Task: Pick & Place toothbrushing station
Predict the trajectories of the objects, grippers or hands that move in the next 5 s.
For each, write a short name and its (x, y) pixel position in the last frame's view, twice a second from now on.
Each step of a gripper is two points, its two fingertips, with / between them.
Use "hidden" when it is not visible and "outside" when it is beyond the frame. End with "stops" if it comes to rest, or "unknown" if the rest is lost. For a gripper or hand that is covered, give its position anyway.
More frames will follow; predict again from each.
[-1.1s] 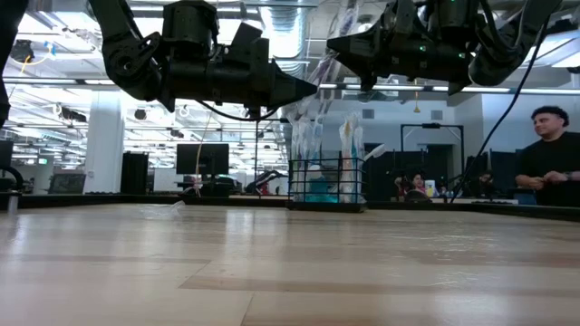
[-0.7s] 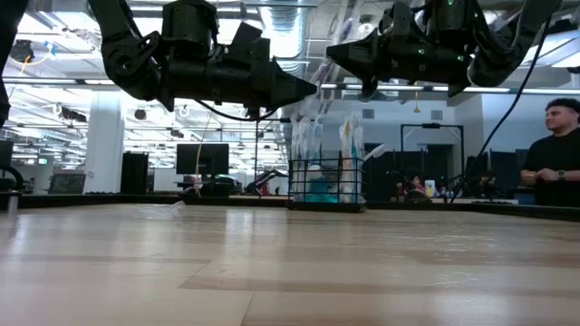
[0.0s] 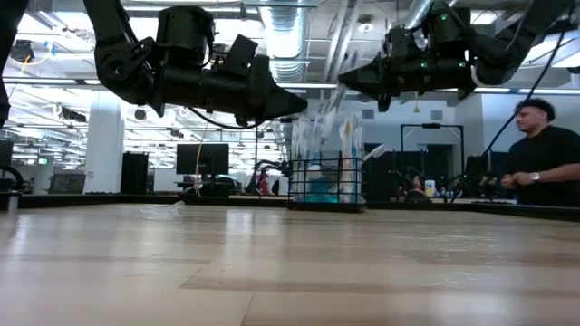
toothbrush in clear wrapper: (339, 95) (357, 104) (357, 117) (356, 129) (357, 138) (357, 147) (353, 155) stops
robot's right gripper: (337, 80)/(337, 80) (355, 90)/(355, 90) (352, 98)/(352, 98) (347, 119)/(347, 119) (351, 129)/(351, 129) (355, 135)/(355, 135) (347, 147)/(347, 148) (345, 144)/(348, 147) (352, 127)/(357, 133) (354, 109)/(359, 116) (366, 95)/(371, 103)

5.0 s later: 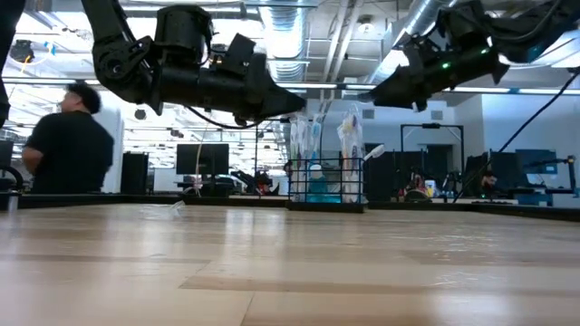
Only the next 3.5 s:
robot's left gripper: (302, 106)/(305, 103) (237, 81)/(238, 76) (182, 83)/(180, 77) (160, 88)/(159, 82) (159, 109)/(157, 104) stops
robot's right gripper: (366, 95)/(371, 103) (401, 79)/(400, 87) (440, 62)/(437, 68) (458, 76)/(453, 83) (457, 88)/(452, 94) stops

